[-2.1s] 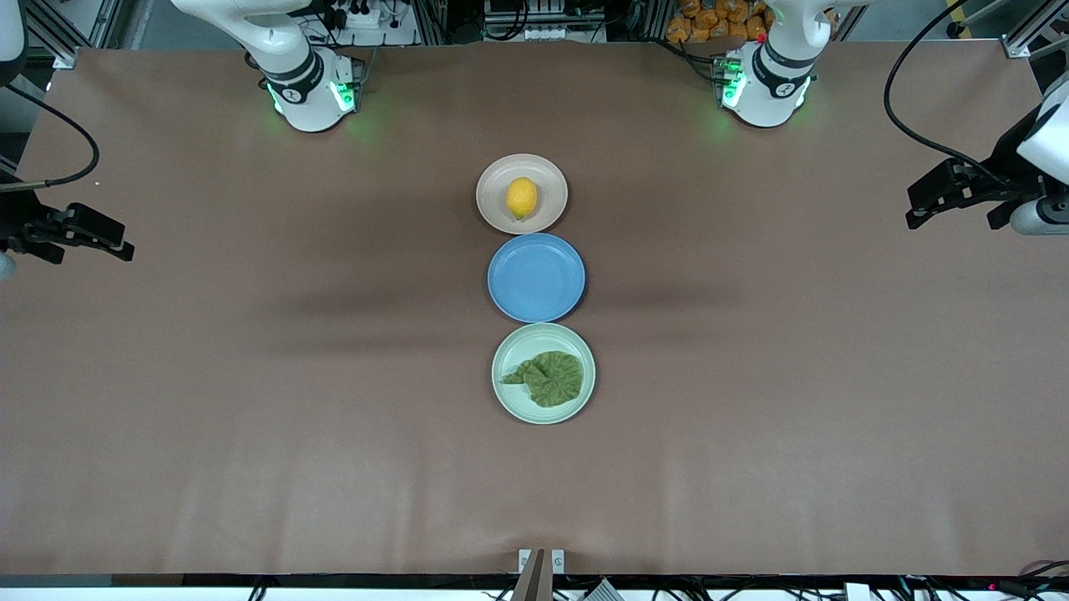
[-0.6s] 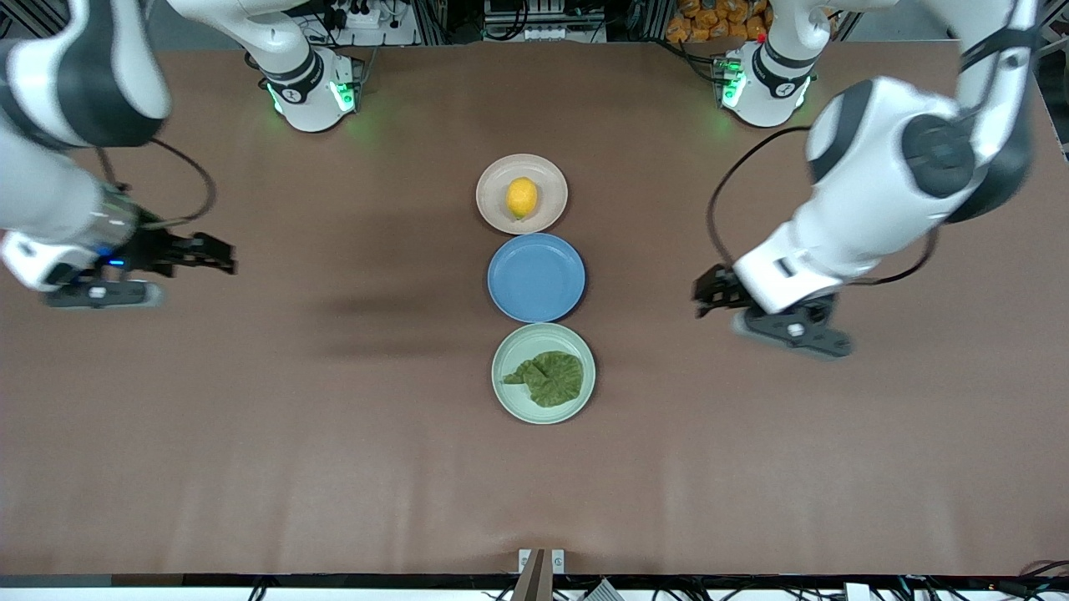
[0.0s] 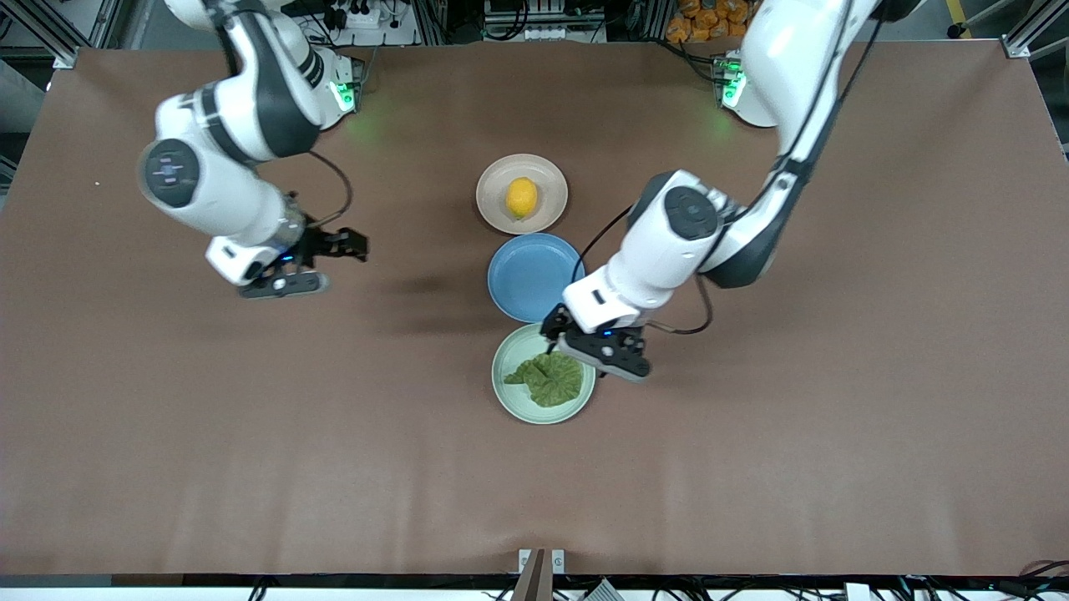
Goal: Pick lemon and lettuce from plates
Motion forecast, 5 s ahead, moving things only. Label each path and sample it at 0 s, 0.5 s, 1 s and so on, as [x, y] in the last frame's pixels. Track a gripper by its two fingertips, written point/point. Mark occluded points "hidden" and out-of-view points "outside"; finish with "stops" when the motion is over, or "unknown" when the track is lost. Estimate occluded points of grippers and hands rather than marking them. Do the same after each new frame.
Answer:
yellow lemon: [523, 197] [523, 197] [522, 198] [522, 199] [522, 200] [526, 197] [524, 200] [508, 216] [447, 258] [394, 284] [347, 304]
green lettuce leaf: [548, 377] [548, 377] [547, 379] [546, 381] [544, 383] [543, 385] [550, 389] [561, 387] [579, 385] [662, 390] [765, 394]
robot's left gripper: [548, 352]/[597, 372] [524, 356]/[567, 377] [519, 355]/[560, 375] [520, 359]/[559, 378] [524, 364]/[555, 379] [538, 375]/[548, 380] [546, 380]/[554, 384] [558, 375]/[559, 376] [567, 364]/[568, 365] [664, 370]/[665, 370] [784, 381]/[785, 381]
robot's right gripper: [315, 262]/[363, 256] [403, 226]/[450, 224] [438, 218]/[482, 223] [458, 203]/[500, 213] [483, 188]/[522, 201] [500, 193]/[536, 207] [508, 196]/[534, 207] [497, 210]/[523, 222] [441, 247]/[470, 257] [375, 285]/[405, 291] [330, 306]/[361, 308]

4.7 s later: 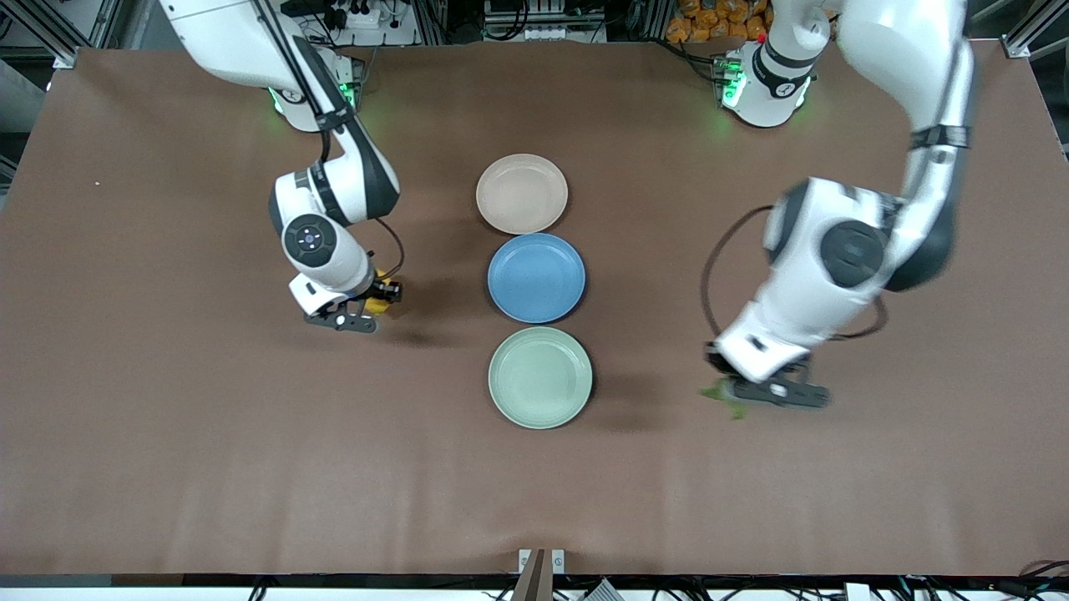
yellow lemon: [377, 294] [325, 311] [289, 322] [264, 330] stops
green lettuce leaf: [730, 396] [786, 393] [780, 397] [769, 395] [758, 389] stops
robot's left gripper: [726, 377]/[727, 377] [792, 377]/[793, 377] [779, 378]/[784, 378] [774, 388]/[810, 386] [783, 390]/[833, 389] [828, 364]/[885, 362] [879, 329]/[949, 328] [914, 289]/[989, 286] [924, 265]/[1002, 262] [935, 238]/[1014, 235] [936, 239]/[1014, 235]
robot's right gripper: [359, 293]/[390, 298] [307, 314]/[338, 315] [258, 330]/[289, 327] [247, 337]/[278, 333] [233, 339]/[277, 334] [217, 334]/[264, 326] [209, 297]/[258, 285] [140, 286]/[195, 275] [68, 270]/[132, 259] [8, 247]/[82, 237] [11, 233]/[83, 226]

